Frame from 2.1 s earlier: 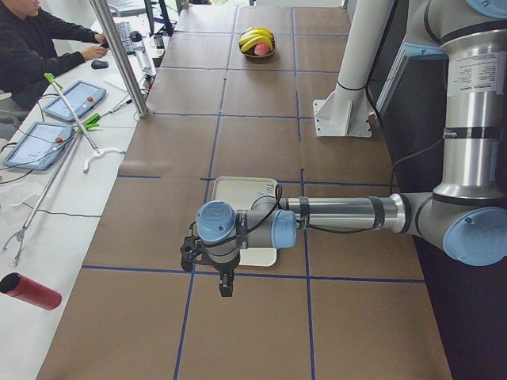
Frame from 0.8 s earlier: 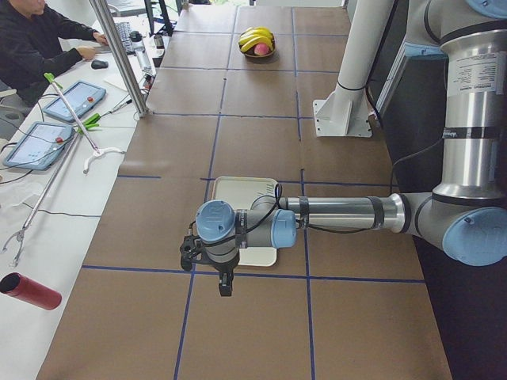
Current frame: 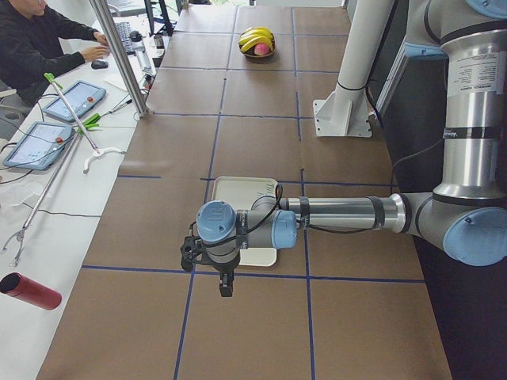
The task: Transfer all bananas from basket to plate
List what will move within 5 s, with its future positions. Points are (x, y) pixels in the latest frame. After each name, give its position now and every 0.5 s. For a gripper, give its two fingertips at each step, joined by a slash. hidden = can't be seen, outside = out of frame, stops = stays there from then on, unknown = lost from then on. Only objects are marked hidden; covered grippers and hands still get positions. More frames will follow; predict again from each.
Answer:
robot's left gripper: (230, 289)/(231, 260) (230, 289)/(231, 260) (228, 284)/(230, 254) (226, 279)/(228, 250) (226, 280)/(229, 250) (226, 279)/(229, 250) (226, 279)/(228, 250) stops
robot's right gripper: (254, 1)/outside (250, 0)/outside (247, 6)/(246, 2) (247, 17)/(246, 14) (253, 31)/(253, 28) (260, 36)/(260, 32) (264, 40)/(264, 36) (265, 42)/(265, 37) (265, 42)/(265, 39) (265, 39)/(265, 37) (263, 28)/(263, 27)

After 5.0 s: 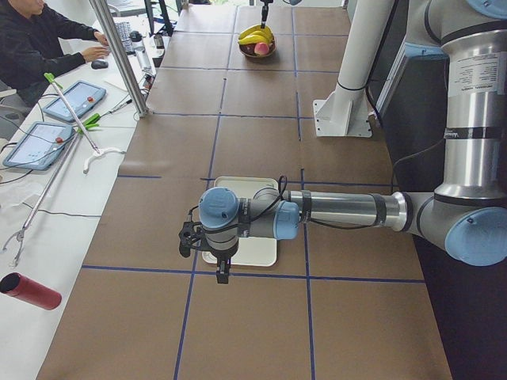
yellow banana: (256, 31) (250, 36) (252, 50) (255, 65) (257, 75) (258, 76) (259, 76) (258, 77) (256, 78) (254, 78) (247, 119)
robot's left gripper: (225, 275)/(227, 246) (217, 237)/(217, 210) (217, 180)/(213, 155) (222, 134)/(215, 112) (237, 98)/(228, 78) (250, 86)/(241, 67) (254, 82)/(245, 64) (256, 82)/(248, 65) (254, 77)/(251, 70) (249, 81)/(246, 74) (237, 111)/(234, 104)
robot's right gripper: (263, 28)/(263, 27) (256, 35)/(256, 34) (254, 52)/(254, 51) (259, 65)/(259, 64) (270, 75)/(269, 74) (272, 74)/(272, 73) (273, 74)/(273, 74) (273, 74)/(273, 73) (274, 72)/(274, 72) (277, 67)/(276, 67) (278, 61)/(277, 61)

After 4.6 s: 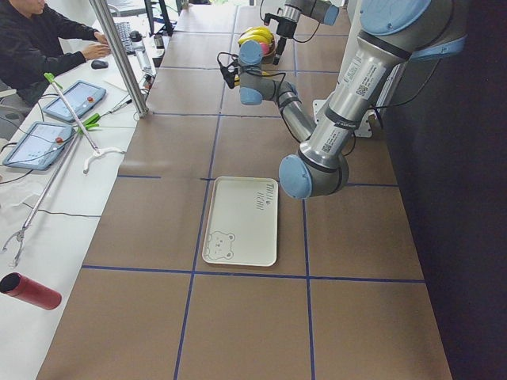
yellow banana: (253, 78) (245, 129) (236, 179) (234, 212) (237, 226) (240, 240) stops
robot's left gripper: (246, 83)/(243, 77) (235, 122)/(233, 116) (225, 185)/(224, 178) (230, 226)/(229, 220) (235, 237)/(234, 231) (233, 236)/(231, 224) (228, 225)/(226, 206) (222, 183)/(218, 165) (235, 146)/(228, 129) (246, 128)/(238, 113) (247, 127)/(239, 112)
robot's right gripper: (277, 66)/(277, 66) (278, 60)/(277, 60) (273, 56)/(273, 56) (268, 55)/(268, 53) (263, 50)/(264, 47) (260, 48)/(262, 45) (259, 44)/(259, 39) (260, 31)/(259, 23) (259, 20)/(256, 11) (258, 23)/(255, 16) (261, 27)/(258, 20)

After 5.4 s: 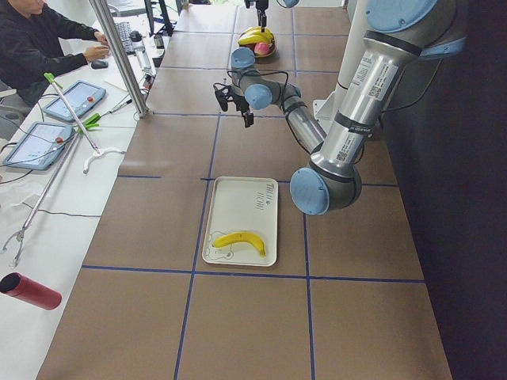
bright yellow banana: (256, 34) (255, 33) (254, 32) (253, 31) (247, 24) (245, 23) (252, 40) (259, 57) (263, 63) stops
robot's left gripper: (248, 127)/(240, 112) (249, 127)/(241, 112) (249, 128)/(241, 113) (249, 128)/(241, 113) (249, 128)/(241, 113) (249, 124)/(242, 108) (247, 104)/(240, 86) (245, 85)/(238, 66) (249, 76)/(243, 57) (257, 75)/(251, 56) (260, 70)/(256, 56)
robot's right gripper: (264, 33)/(261, 27) (266, 35)/(263, 29) (265, 36)/(263, 31) (261, 30)/(260, 28) (256, 19)/(255, 17) (252, 17)/(251, 17) (253, 34)/(252, 34) (268, 57)/(267, 57) (280, 65)/(278, 65) (283, 62)/(281, 62) (283, 62)/(281, 62)

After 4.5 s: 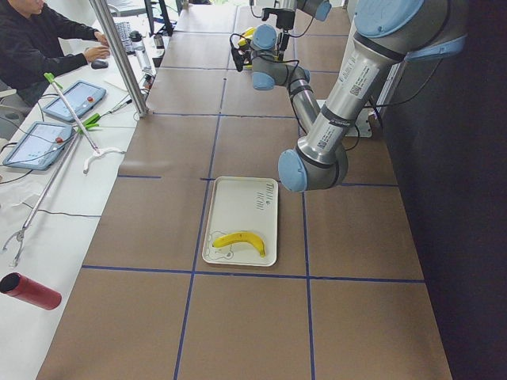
bright yellow banana: (266, 64) (266, 65) (266, 67) (255, 85) (246, 107) (248, 154) (248, 188) (246, 209) (245, 215) (243, 220) (243, 220)
robot's left gripper: (257, 75)/(250, 56) (260, 71)/(256, 56) (259, 66)/(257, 59) (253, 72)/(251, 65) (236, 110)/(234, 104) (238, 162)/(236, 156) (241, 199)/(239, 193) (237, 217)/(235, 211) (234, 219)/(233, 213) (226, 217)/(223, 199) (227, 192)/(222, 173)
robot's right gripper: (282, 62)/(281, 63) (283, 62)/(281, 62) (283, 61)/(281, 61) (285, 54)/(281, 56) (286, 48)/(282, 50) (278, 48)/(276, 48) (274, 46)/(273, 46) (273, 45)/(272, 44) (268, 40)/(268, 39) (259, 30)/(258, 25) (257, 15)/(254, 8)

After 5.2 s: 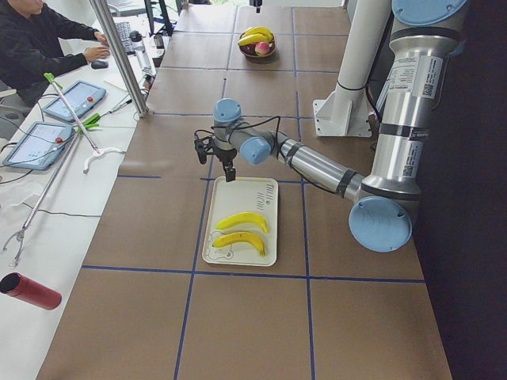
yellow banana: (257, 32) (257, 32) (257, 32) (257, 32) (257, 32) (257, 32) (250, 24) (243, 16) (241, 26) (241, 41) hidden
robot's left gripper: (229, 182)/(223, 163) (236, 164)/(228, 145) (237, 161)/(229, 143) (237, 161)/(229, 143) (237, 161)/(229, 143) (237, 162)/(229, 144) (236, 162)/(229, 144) (236, 155)/(229, 137) (238, 127)/(230, 109) (243, 101)/(235, 82) (245, 86)/(238, 67)
robot's right gripper: (259, 14)/(256, 8) (265, 20)/(263, 17) (266, 24)/(266, 22) (265, 26)/(265, 23) (264, 29)/(264, 26) (263, 30)/(263, 29) (261, 23)/(260, 22) (255, 11)/(254, 10) (247, 26)/(247, 26) (258, 53)/(258, 53) (272, 70)/(271, 70)

